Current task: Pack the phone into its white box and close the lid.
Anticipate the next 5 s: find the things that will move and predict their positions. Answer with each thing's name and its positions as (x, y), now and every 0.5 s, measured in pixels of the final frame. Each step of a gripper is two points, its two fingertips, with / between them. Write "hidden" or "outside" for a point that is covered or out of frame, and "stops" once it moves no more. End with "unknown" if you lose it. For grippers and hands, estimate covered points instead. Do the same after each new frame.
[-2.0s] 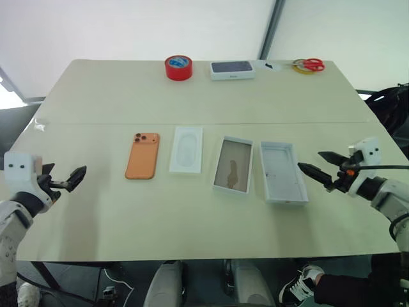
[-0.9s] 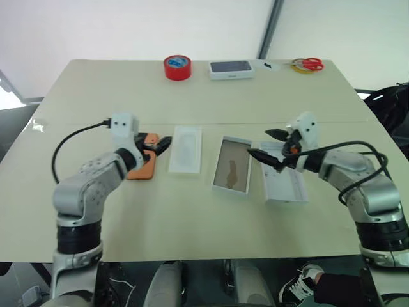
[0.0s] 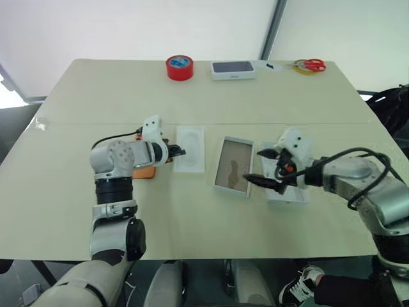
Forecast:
white insert tray: (189, 149) (190, 148) (176, 137) (157, 128) (186, 150) (195, 160) (197, 159) (194, 159) (193, 159) (194, 166) (194, 172)
white box base with brown interior: (234, 166) (234, 166) (220, 165) (200, 167) (196, 166) (196, 165) (197, 166) (194, 167) (194, 167) (194, 172) (194, 177)
left gripper: (186, 152)/(183, 152) (185, 152)/(183, 152) (167, 138)/(167, 141) (147, 131)/(147, 134) (175, 151)/(177, 156) (195, 156)/(191, 162) (193, 141)/(184, 147) (151, 156)/(127, 151) (145, 193)/(123, 177) (146, 200)/(126, 180) (149, 200)/(129, 180)
right gripper: (243, 176)/(257, 153) (223, 205)/(233, 185) (216, 195)/(224, 178) (198, 202)/(206, 178) (213, 183)/(217, 158) (215, 173)/(220, 151) (216, 152)/(219, 147) (199, 146)/(201, 144) (189, 165)/(191, 162) (189, 184)/(191, 182) (189, 178)/(191, 175)

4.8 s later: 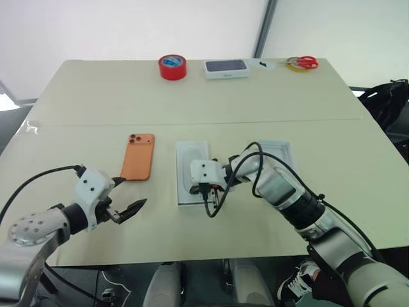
orange smartphone: (138, 157) (138, 157) (138, 157) (138, 157) (138, 157) (138, 157) (138, 157) (140, 156) (146, 154) (149, 151) (148, 151)
white insert tray: (194, 171) (194, 173) (193, 175) (193, 180) (193, 181) stops
left gripper: (147, 199)/(127, 179) (151, 201)/(132, 180) (152, 201)/(132, 180) (153, 201)/(134, 180) (154, 201)/(134, 180) (142, 187)/(120, 173) (135, 168)/(114, 165) (148, 163)/(131, 166) (154, 160)/(142, 164) (157, 158)/(149, 161) (153, 156)/(147, 160)
right gripper: (189, 191)/(191, 189) (189, 157)/(190, 155) (188, 179)/(190, 176) (189, 199)/(190, 196) (189, 175)/(191, 172) (182, 154)/(184, 152) (161, 158)/(163, 155) (149, 168)/(151, 165) (153, 166)/(155, 164) stops

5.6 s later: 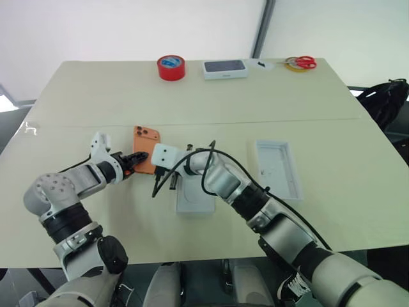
orange smartphone: (147, 150) (161, 150) (178, 149) (194, 173) (199, 179) (200, 180) (202, 180) (223, 182) (250, 188) stops
white box base with brown interior: (195, 183) (196, 183) (198, 182) (199, 182) (200, 182) (200, 182) (202, 182) (223, 184) (250, 190) stops
white box lid with phone picture: (279, 171) (280, 171) (281, 172) (282, 172) (283, 173) (283, 173) (284, 173) (286, 173) (291, 174) (293, 173) (295, 173)
left gripper: (148, 154)/(145, 157) (158, 155)/(155, 159) (173, 155)/(170, 159) (190, 175)/(188, 179) (190, 177)/(187, 181) (162, 170)/(159, 173) (176, 176)/(174, 178) (205, 181)/(203, 183) (229, 189)/(228, 191) (227, 193)/(225, 195) (214, 187)/(212, 189)
right gripper: (155, 171)/(157, 169) (180, 163)/(182, 161) (212, 153)/(213, 152) (226, 159)/(227, 157) (227, 158)/(229, 156) (230, 161)/(231, 159) (224, 175)/(225, 173) (241, 185)/(242, 183) (267, 189)/(269, 186) (270, 191)/(275, 184) (270, 180)/(285, 170)

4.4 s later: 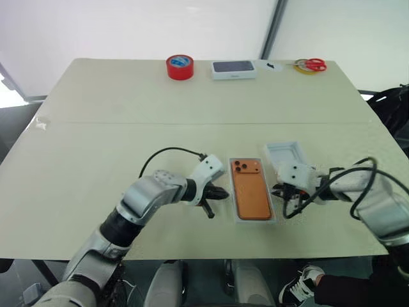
white box lid with phone picture: (292, 173) (295, 173) (298, 171) (268, 116) (213, 151) (219, 171) (236, 181) (239, 182) (245, 185) (252, 187) (255, 188)
left gripper: (229, 194)/(228, 196) (216, 188)/(214, 190) (212, 191)/(210, 193) (192, 171)/(190, 174) (183, 161)/(181, 163) (210, 159)/(208, 161) (233, 166)/(231, 168) (211, 167)/(209, 169) (219, 177)/(217, 179) (228, 182)/(227, 184) (231, 183)/(230, 185)
right gripper: (270, 193)/(273, 187) (270, 182)/(283, 173) (276, 174)/(282, 171) (258, 118)/(261, 120) (205, 148)/(207, 150) (218, 162)/(221, 163) (258, 161)/(268, 167) (265, 167)/(269, 166) (265, 172)/(267, 170) (269, 178)/(271, 176) (273, 183)/(275, 181)

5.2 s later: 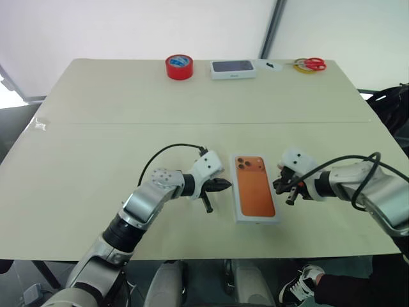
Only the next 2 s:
left gripper: (231, 184)/(230, 185) (235, 165)/(233, 167) (234, 171)/(232, 173) (153, 144)/(152, 147) (118, 151)/(117, 153)
right gripper: (273, 185)/(275, 182) (272, 195)/(274, 194) (261, 207)/(263, 205) (277, 145)/(279, 144) (277, 139)/(279, 138)

